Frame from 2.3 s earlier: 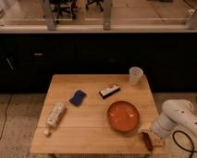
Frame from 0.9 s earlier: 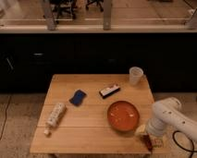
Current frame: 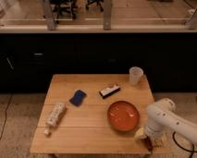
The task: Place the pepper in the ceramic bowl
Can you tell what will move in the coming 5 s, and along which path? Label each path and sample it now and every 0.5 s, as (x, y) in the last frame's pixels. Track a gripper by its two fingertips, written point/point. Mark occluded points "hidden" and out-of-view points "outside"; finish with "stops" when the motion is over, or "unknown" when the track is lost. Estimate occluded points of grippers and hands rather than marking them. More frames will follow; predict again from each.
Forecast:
dark red pepper: (147, 141) (148, 142) (150, 142) (151, 142) (151, 138) (154, 133) (156, 129) (156, 126) (152, 125) (145, 123) (138, 121)
robot's right gripper: (161, 146)/(137, 140) (156, 144)/(143, 140) (151, 142)/(149, 142) (151, 140)/(150, 140) (150, 137)/(149, 136) (154, 132)/(152, 131) (157, 127)/(156, 126) (157, 124)/(155, 123) (153, 123)/(151, 122) (146, 121)/(144, 120) (138, 119)/(136, 118)

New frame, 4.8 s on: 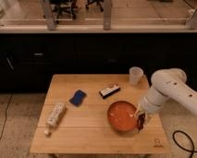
dark red pepper: (141, 121) (133, 120) (131, 118) (127, 119) (123, 119) (120, 119) (119, 119) (119, 119) (119, 119) (119, 118) (123, 118)
robot's right gripper: (141, 120)/(139, 119) (133, 118)/(131, 118) (130, 117)/(128, 116) (126, 117)/(125, 116) (122, 118)/(121, 117) (118, 118)/(117, 117) (118, 118)/(117, 117) (118, 118)/(117, 117) (123, 121)/(111, 115) (128, 123)/(107, 113) (129, 122)/(108, 112)

